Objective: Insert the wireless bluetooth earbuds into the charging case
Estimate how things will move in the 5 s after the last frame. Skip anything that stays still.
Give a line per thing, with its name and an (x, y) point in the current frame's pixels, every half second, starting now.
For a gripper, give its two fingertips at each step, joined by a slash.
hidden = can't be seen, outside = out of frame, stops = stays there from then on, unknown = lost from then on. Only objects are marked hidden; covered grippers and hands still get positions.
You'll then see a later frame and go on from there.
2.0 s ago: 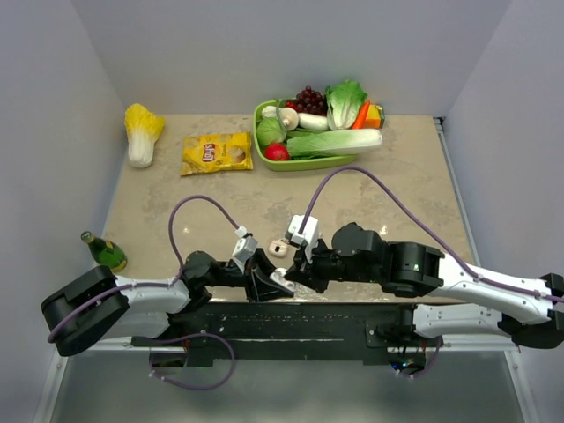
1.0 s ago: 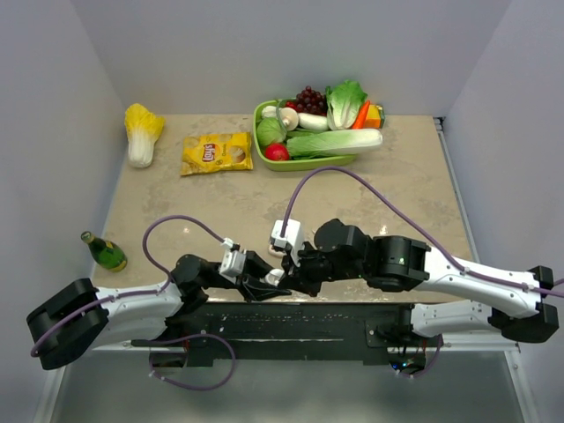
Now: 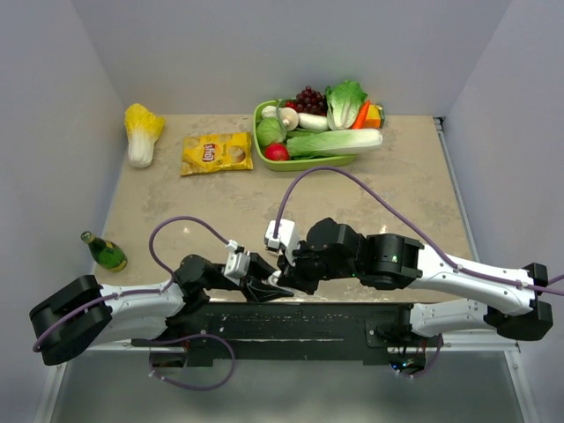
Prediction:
robot's left gripper: (295, 283)/(294, 293) (297, 282)/(296, 293) (297, 282)/(296, 293) (298, 282)/(297, 292) (298, 278)/(297, 289) (298, 279)/(297, 290) (298, 278)/(298, 289) (299, 278)/(298, 289) (300, 277)/(299, 288) (299, 270)/(299, 280) (299, 270)/(299, 281)
robot's right gripper: (278, 280)/(278, 279) (278, 279)/(279, 279) (278, 278)/(278, 278) (280, 278)/(280, 277) (278, 283)/(282, 272) (298, 247)/(306, 237) (289, 266)/(293, 259) (285, 269)/(288, 264) (286, 268)/(292, 257) (286, 274)/(300, 250) (286, 273)/(301, 249)

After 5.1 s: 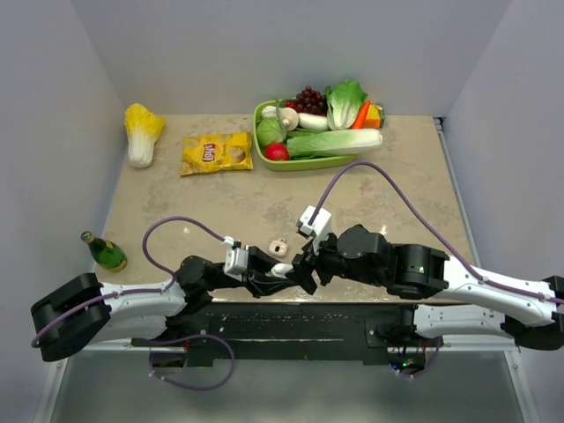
robot's right gripper: (286, 272)/(301, 249) (288, 268)/(304, 246) (284, 277)/(301, 246) (279, 280)/(297, 248) (278, 278)/(297, 247) (279, 277)/(300, 247) (279, 275)/(300, 247) (280, 274)/(301, 246) (280, 273)/(302, 245) (281, 271)/(303, 244) (287, 268)/(309, 240)

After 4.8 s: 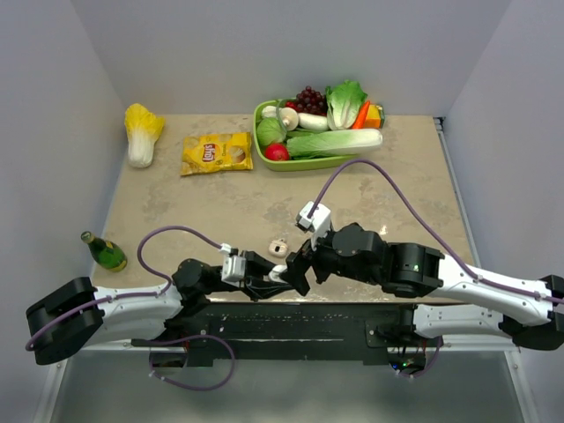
white charging case: (281, 274) (284, 276) (284, 276) (282, 253) (276, 215) (270, 216) (264, 217) (262, 217) (261, 218) hidden (261, 218)
robot's left gripper: (297, 275)/(297, 286) (297, 275)/(297, 286) (297, 275)/(297, 286) (297, 266)/(298, 277) (277, 219)/(283, 220) (272, 216)/(278, 215) (262, 214)/(273, 210) (216, 213)/(238, 201) (239, 241)/(265, 235) (247, 244)/(276, 244) (261, 241)/(288, 248)
robot's right gripper: (281, 272)/(303, 245) (295, 256)/(318, 231) (288, 262)/(307, 240) (291, 257)/(314, 234) (305, 253)/(332, 238) (305, 253)/(333, 238) (305, 254)/(333, 238) (306, 250)/(337, 236) (303, 255)/(333, 245) stops

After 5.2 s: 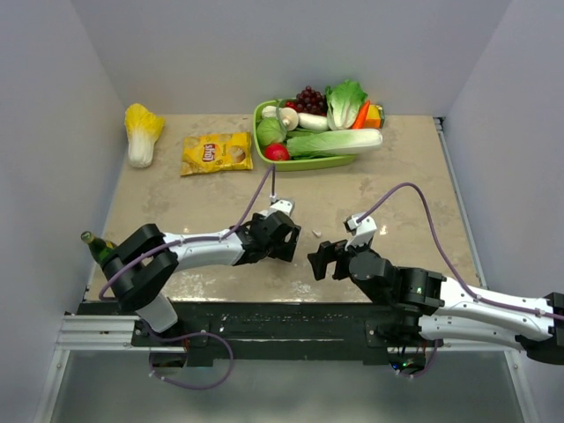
beige charging case: hidden hidden hidden hidden hidden hidden hidden (267, 225) (272, 244) stops
robot's left gripper: (263, 241)/(289, 250) (266, 242)/(289, 251) (266, 244)/(290, 253) (268, 245)/(289, 251) (267, 244)/(290, 251) (266, 246)/(288, 253) (268, 248)/(284, 253) (260, 225)/(276, 231) (272, 237)/(282, 254) stops
robot's right gripper: (309, 254)/(338, 245) (310, 254)/(339, 245) (310, 254)/(339, 245) (310, 255)/(339, 245) (311, 255)/(340, 245) (311, 255)/(340, 246) (310, 255)/(340, 246) (305, 238)/(336, 226) (278, 245)/(307, 227) (272, 251)/(300, 233) (279, 245)/(306, 229)

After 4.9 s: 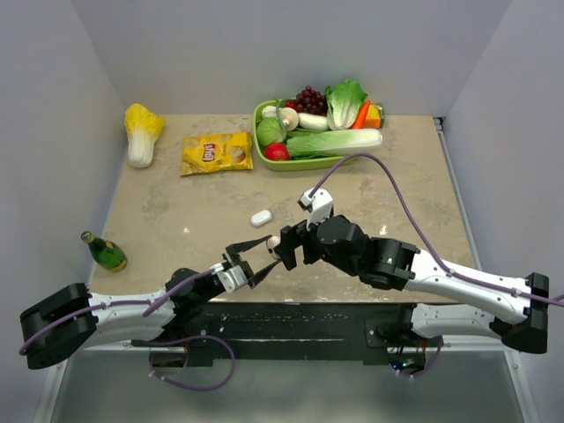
beige charging case: (275, 245) (277, 247) (276, 246) (276, 246) (275, 245) (281, 245) (287, 245) (293, 247) (293, 259) (292, 264) (290, 263)
robot's left gripper: (273, 238)/(283, 257) (273, 237)/(283, 257) (273, 238)/(284, 257) (271, 237)/(282, 256) (271, 236)/(282, 256) (270, 235)/(282, 255) (264, 221)/(288, 249) (289, 248)/(295, 284) (295, 253)/(294, 283) (296, 256)/(295, 278) (297, 260)/(296, 274)
robot's right gripper: (277, 247)/(304, 230) (285, 241)/(313, 227) (283, 241)/(302, 228) (280, 243)/(292, 234) (281, 241)/(286, 237) (284, 239)/(285, 239) (291, 235)/(292, 234) (296, 242)/(297, 241) (296, 256)/(296, 255) (295, 253)/(295, 252) (293, 252)/(293, 251)

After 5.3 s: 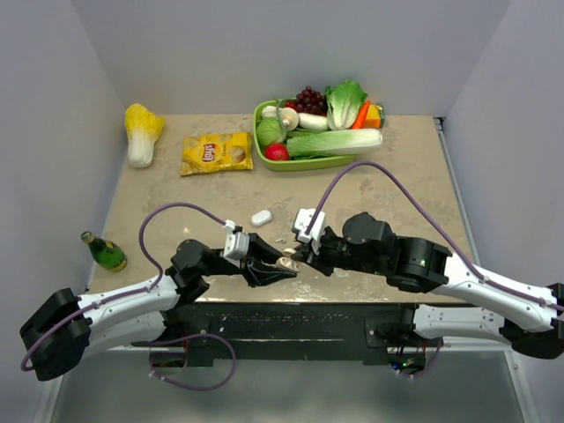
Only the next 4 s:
beige charging case: (288, 262) (286, 261) (277, 253) (255, 243) (242, 237) stops
robot's left gripper: (297, 262)/(296, 273) (293, 263)/(293, 273) (278, 254)/(280, 263) (265, 240)/(268, 249) (250, 234)/(254, 243) (251, 235)/(256, 243) stops
robot's right gripper: (293, 252)/(293, 251) (300, 242)/(314, 222) (316, 232)/(338, 223) (311, 245)/(320, 242) (284, 246)/(295, 241) (286, 243)/(287, 242) (284, 241)/(286, 241) (284, 236)/(290, 233) (274, 230)/(290, 226)

